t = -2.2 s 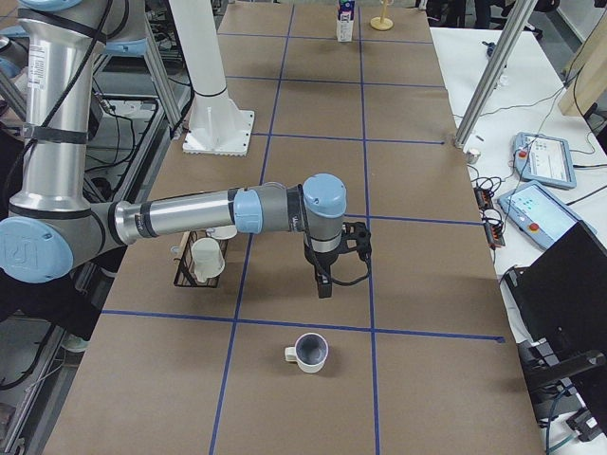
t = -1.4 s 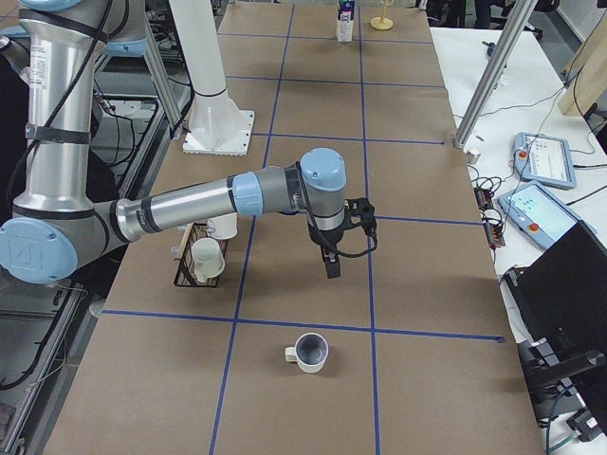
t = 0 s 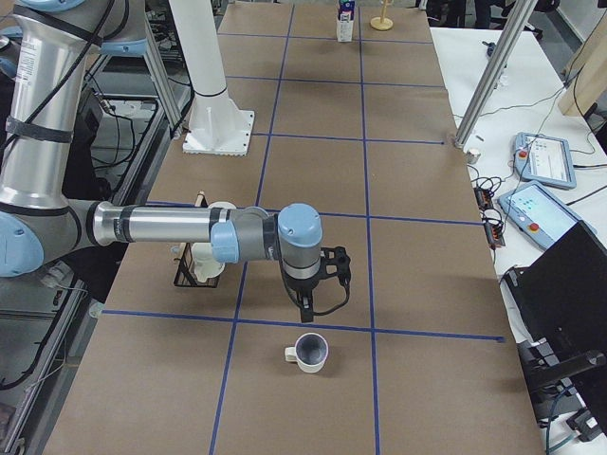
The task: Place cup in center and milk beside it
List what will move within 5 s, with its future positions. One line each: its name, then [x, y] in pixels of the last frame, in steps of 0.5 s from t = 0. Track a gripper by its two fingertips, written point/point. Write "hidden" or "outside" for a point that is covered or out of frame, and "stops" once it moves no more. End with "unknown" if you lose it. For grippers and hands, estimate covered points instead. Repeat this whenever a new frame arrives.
white mug with dark interior: [309, 353] [309, 353] [309, 353] [311, 357] [330, 333] [368, 278] [372, 225] [348, 174] [326, 128] [318, 121] [318, 120]
robot's right gripper: [302, 298]/[305, 330] [304, 310]/[307, 335] [312, 320]/[317, 339] [312, 331]/[316, 345] [313, 337]/[313, 338] [356, 281]/[356, 282] [385, 190]/[385, 191] [358, 139]/[358, 140] [327, 118]/[326, 119] [320, 112]/[320, 113] [320, 111]/[320, 112]

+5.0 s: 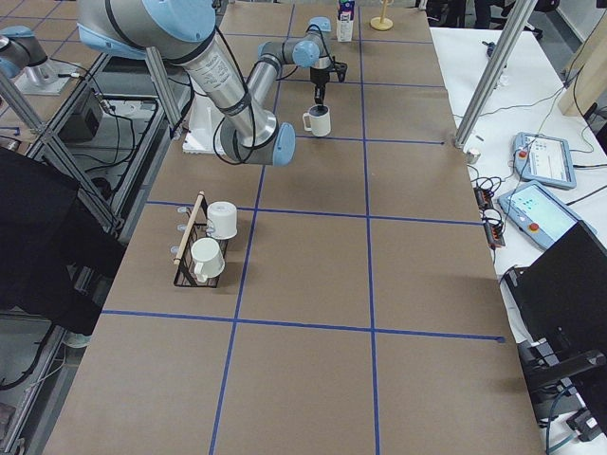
robot's left gripper: outside outside outside outside outside outside outside outside outside outside/[350, 2] outside/[345, 4]
robot's right gripper: [320, 111]/[320, 112] [321, 113]/[321, 114] [322, 116]/[321, 118] [331, 108]/[329, 118] [363, 98]/[364, 113] [389, 155]/[399, 173] [365, 242]/[376, 268] [318, 292]/[321, 324] stops

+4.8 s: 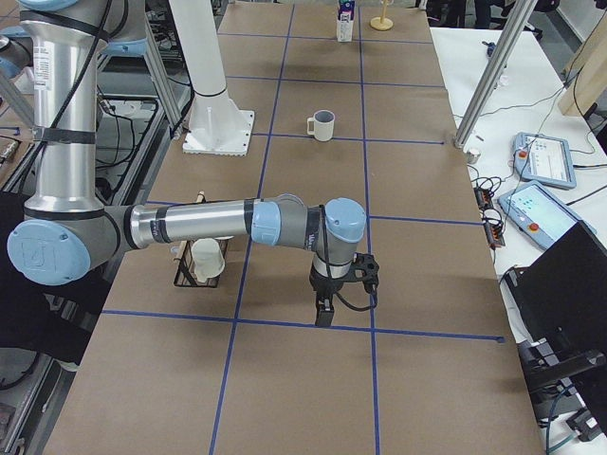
blue and white milk carton: [345, 20] [345, 20] [345, 20] [345, 20] [345, 20] [346, 19] [347, 17] [343, 32] [338, 53] [333, 72] [329, 85]
robot's left gripper: outside/[349, 3] outside/[343, 5] [345, 1]/[344, 8] [345, 5]/[344, 12] [345, 7]/[344, 14] [346, 9]/[345, 14] [347, 6]/[346, 10] [348, 5]/[349, 8] [346, 31]/[347, 35] [335, 58]/[336, 64] [331, 73]/[332, 79]

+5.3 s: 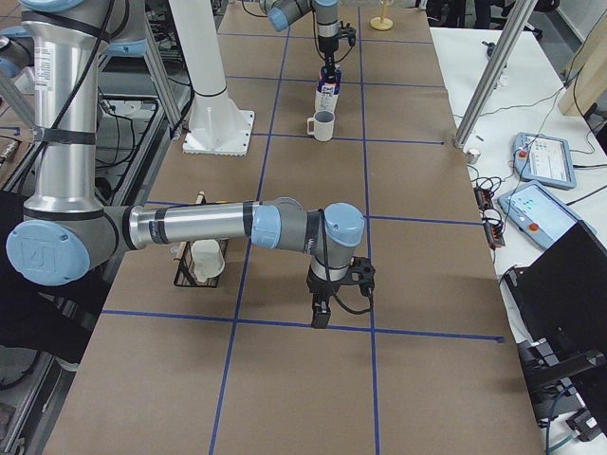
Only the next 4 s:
robot's left gripper: [330, 79]/[331, 86] [331, 85]/[332, 91] [331, 79]/[332, 90] [334, 68]/[335, 78] [353, 41]/[349, 52] [356, 2]/[351, 13] outside outside outside

